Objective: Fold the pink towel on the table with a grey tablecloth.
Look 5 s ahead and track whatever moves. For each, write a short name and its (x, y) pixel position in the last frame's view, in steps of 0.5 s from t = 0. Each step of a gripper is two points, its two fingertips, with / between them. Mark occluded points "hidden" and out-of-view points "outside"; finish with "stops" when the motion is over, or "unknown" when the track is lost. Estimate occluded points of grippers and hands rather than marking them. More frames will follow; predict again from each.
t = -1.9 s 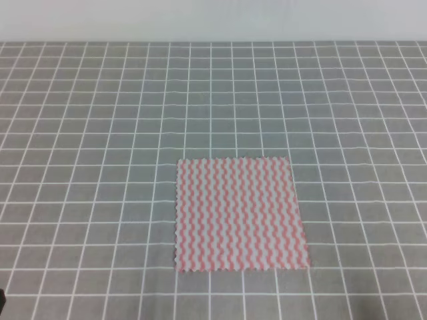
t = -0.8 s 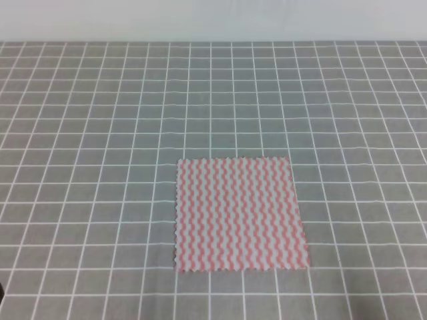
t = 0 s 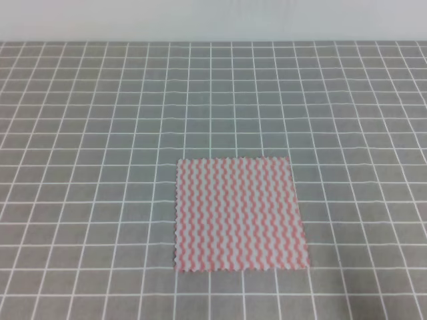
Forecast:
left gripper: outside outside outside outside (181, 221)/(170, 259) (181, 223)/(170, 261) (181, 225)/(169, 263) (181, 225)/(169, 263) (182, 227)/(170, 266) (176, 220)/(168, 264) (182, 221)/(183, 258)
right gripper: outside outside outside outside (306, 239)/(309, 255) (292, 244)/(299, 262) (283, 246)/(292, 266) (282, 243)/(292, 264) (279, 240)/(295, 259) (267, 214)/(280, 229) (261, 203)/(274, 216)

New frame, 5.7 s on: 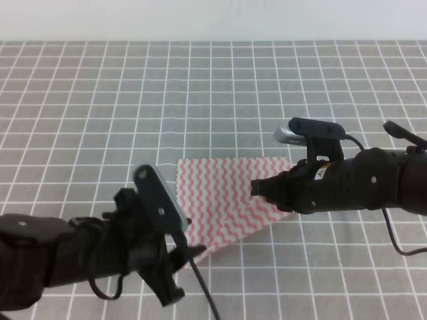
pink zigzag towel: (231, 205) (231, 201) (231, 199) (231, 200) (232, 199) (234, 197) (235, 195) (237, 192) (238, 188) (237, 185) (236, 184)
left gripper: (190, 221)/(205, 249) (198, 233)/(209, 265) (193, 236)/(202, 264) (187, 248)/(191, 264) (189, 246)/(189, 255) (194, 232)/(193, 239) (199, 217)/(197, 222) (199, 202)/(197, 206) (195, 186)/(194, 191) (190, 175)/(189, 180) (190, 173)/(189, 178)
right gripper: (252, 186)/(266, 198) (255, 183)/(268, 196) (257, 181)/(270, 195) (257, 183)/(270, 196) (259, 184)/(271, 196) (262, 183)/(275, 196) (265, 182)/(278, 196) (269, 177)/(283, 192) (272, 168)/(286, 185) (267, 160)/(282, 177) (265, 158)/(280, 176)

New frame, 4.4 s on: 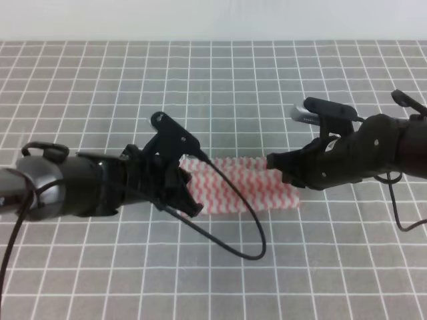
left gripper: (190, 175)/(189, 180) (191, 173)/(190, 178) (185, 172)/(185, 177) (191, 175)/(189, 179) (184, 132)/(193, 156) (197, 140)/(204, 168) (216, 160)/(217, 190) (231, 175)/(229, 204) (237, 170)/(236, 195) (243, 172)/(241, 197) (256, 177)/(250, 200)
right gripper: (268, 160)/(282, 177) (265, 159)/(280, 177) (264, 157)/(279, 175) (264, 157)/(279, 175) (264, 157)/(279, 175) (263, 156)/(279, 175) (263, 156)/(278, 174) (263, 155)/(278, 174) (263, 154)/(278, 173) stops

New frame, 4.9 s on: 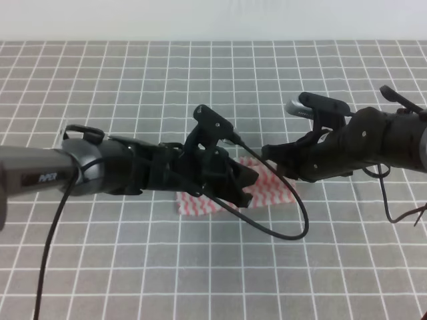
left gripper: (258, 175)/(251, 199) (250, 183)/(247, 205) (248, 165)/(248, 190) (240, 153)/(244, 178) (215, 171)/(224, 191) (204, 178)/(215, 197) (212, 189)/(218, 206) (209, 198)/(215, 214) (201, 185)/(209, 201) (196, 162)/(205, 177) (196, 164)/(204, 176)
right gripper: (263, 151)/(278, 172) (262, 152)/(278, 172) (262, 152)/(278, 172) (265, 136)/(274, 154) (264, 153)/(278, 175) (264, 170)/(282, 197) (259, 164)/(275, 192) (252, 160)/(265, 187) (251, 159)/(263, 186) (254, 151)/(265, 179) (264, 145)/(273, 174)

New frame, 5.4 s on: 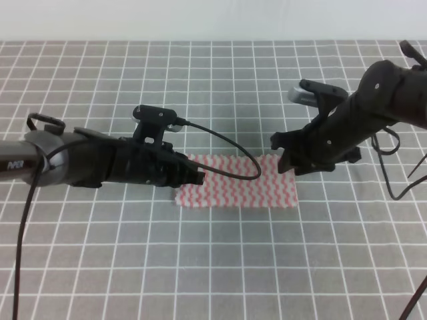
pink zigzag towel: (236, 181) (236, 181) (236, 181) (236, 181) (237, 180) (232, 180) (227, 180) (224, 179) (220, 178) (214, 180) (212, 181)
left gripper: (197, 167)/(204, 178) (200, 168)/(205, 179) (200, 169)/(206, 180) (201, 169)/(206, 180) (203, 171)/(207, 181) (205, 166)/(206, 176) (199, 160)/(197, 169) (193, 164)/(191, 172) (192, 170)/(190, 178) stops
right gripper: (272, 140)/(280, 170) (273, 147)/(281, 178) (273, 148)/(281, 180) (273, 148)/(281, 181) (270, 142)/(281, 176) (257, 134)/(267, 167) (245, 133)/(255, 165) (241, 130)/(248, 162) (234, 124)/(236, 158) (207, 132)/(209, 164) (198, 141)/(202, 171)

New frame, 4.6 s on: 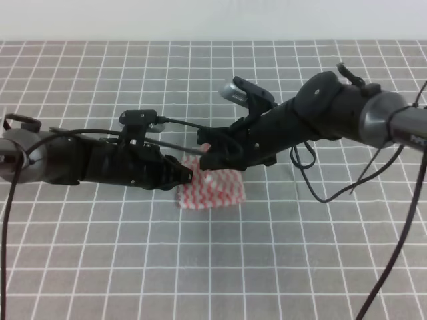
left gripper: (192, 172)/(190, 180) (188, 171)/(186, 178) (180, 167)/(178, 175) (181, 167)/(179, 175) (181, 167)/(179, 175) (184, 165)/(182, 172) (190, 159)/(188, 167) (201, 163)/(199, 170) (195, 172)/(192, 180) (191, 179)/(189, 189) (193, 184)/(192, 196)
right gripper: (198, 135)/(202, 166) (196, 142)/(201, 172) (191, 147)/(196, 177) (189, 149)/(194, 178) (186, 151)/(192, 180) (191, 148)/(195, 177) (206, 137)/(206, 169) (218, 139)/(220, 173) (222, 152)/(227, 188) (224, 160)/(232, 196) (223, 157)/(230, 194)

